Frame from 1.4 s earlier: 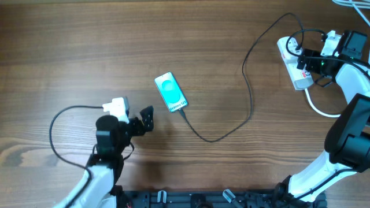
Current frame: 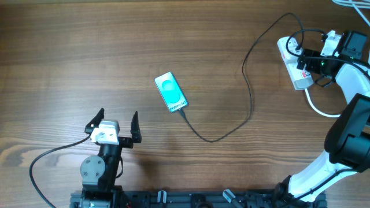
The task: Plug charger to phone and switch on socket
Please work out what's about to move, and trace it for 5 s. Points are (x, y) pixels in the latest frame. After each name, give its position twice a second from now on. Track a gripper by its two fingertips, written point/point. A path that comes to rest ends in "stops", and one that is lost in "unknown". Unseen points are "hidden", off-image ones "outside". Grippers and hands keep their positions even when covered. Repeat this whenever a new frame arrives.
robot's right gripper: (299, 59)/(324, 65) (299, 59)/(324, 65) (299, 59)/(324, 65) (303, 36)/(334, 39) (262, 47)/(292, 39) (246, 89)/(270, 83) (242, 110)/(265, 106) (242, 122)/(266, 117) (246, 121)/(273, 112) (254, 113)/(285, 102) (259, 110)/(290, 103)

